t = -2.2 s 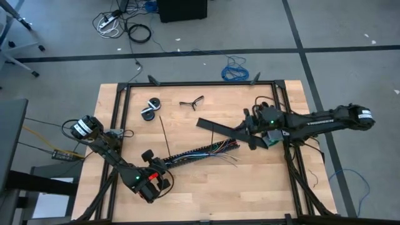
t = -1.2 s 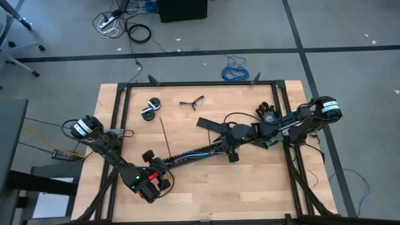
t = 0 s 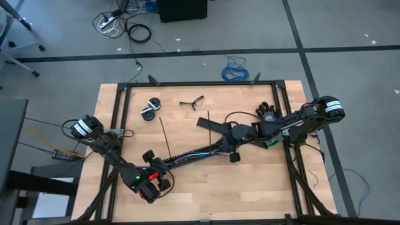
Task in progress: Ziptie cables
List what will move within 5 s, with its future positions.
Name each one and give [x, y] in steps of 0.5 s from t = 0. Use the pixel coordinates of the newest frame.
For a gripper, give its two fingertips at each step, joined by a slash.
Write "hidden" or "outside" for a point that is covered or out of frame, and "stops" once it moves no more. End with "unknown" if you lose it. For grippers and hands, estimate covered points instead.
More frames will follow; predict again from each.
robot's right gripper: [216, 149]/[215, 145] [221, 149]/[220, 145] [224, 153]/[223, 149] [219, 148]/[218, 143] [217, 149]/[216, 144] [217, 151]/[216, 146] [216, 147]/[216, 143] [216, 146]/[216, 146] [220, 148]/[220, 148] [214, 148]/[214, 148] [215, 143]/[215, 143]

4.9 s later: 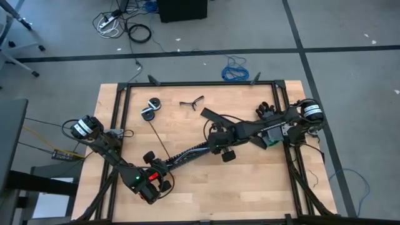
robot's right gripper: [215, 142]/[215, 142] [214, 142]/[214, 142] [215, 143]/[215, 143] [215, 144]/[213, 140] [222, 140]/[220, 135] [230, 146]/[229, 140] [217, 168]/[217, 163] [223, 155]/[223, 154] [227, 146]/[227, 146] [227, 140]/[227, 140] [226, 137]/[226, 137]

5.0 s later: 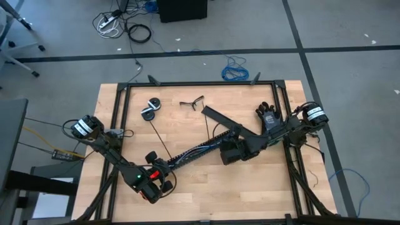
robot's right gripper: [226, 137]/[226, 137] [226, 142]/[226, 142] [234, 143]/[234, 143] [239, 135]/[239, 135] [241, 152]/[241, 152] [233, 146]/[233, 146] [226, 146]/[226, 146] [229, 143]/[229, 143] [234, 141]/[234, 141] [234, 132]/[234, 132] [242, 133]/[242, 132]

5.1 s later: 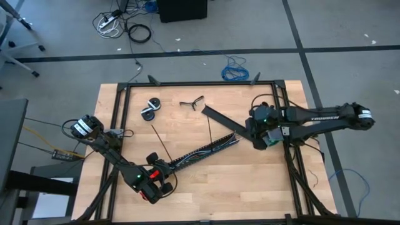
robot's right gripper: [242, 136]/[241, 133] [230, 144]/[229, 137] [228, 144]/[228, 144] [232, 136]/[232, 136] [237, 137]/[236, 132] [238, 144]/[237, 134] [240, 143]/[239, 136] stops

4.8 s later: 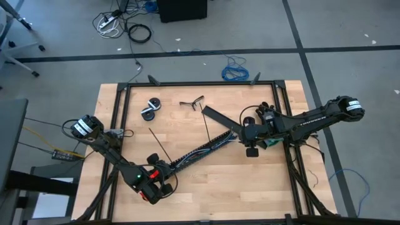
robot's left gripper: [172, 170]/[172, 170] [172, 170]/[172, 170] [172, 170]/[172, 170] [172, 170]/[172, 170] [172, 171]/[172, 171] [172, 171]/[172, 171] [172, 171]/[172, 171] [175, 172]/[176, 176] [178, 167]/[179, 172] stops
robot's right gripper: [238, 142]/[238, 137] [238, 141]/[238, 138] [234, 137]/[234, 137] [237, 132]/[237, 132] [233, 135]/[233, 135] [236, 133]/[235, 129] [229, 133]/[228, 127] stops

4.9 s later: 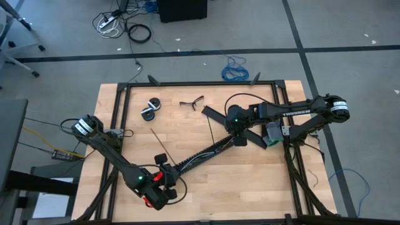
robot's left gripper: [179, 167]/[181, 173] [167, 160]/[169, 169] [158, 168]/[162, 177] [163, 171]/[166, 180] [176, 166]/[178, 171] [176, 173]/[176, 173] [169, 177]/[169, 177] [169, 172]/[169, 172] [164, 172]/[164, 172] [164, 168]/[166, 172] [166, 164]/[168, 168]
robot's right gripper: [228, 133]/[227, 127] [211, 142]/[210, 136] [190, 158]/[188, 152] [188, 162]/[186, 156] [188, 160]/[186, 155] [190, 160]/[188, 155] [189, 161]/[187, 156] [179, 160]/[177, 154] [175, 167]/[174, 161] [169, 168]/[169, 162] [170, 167]/[169, 162]

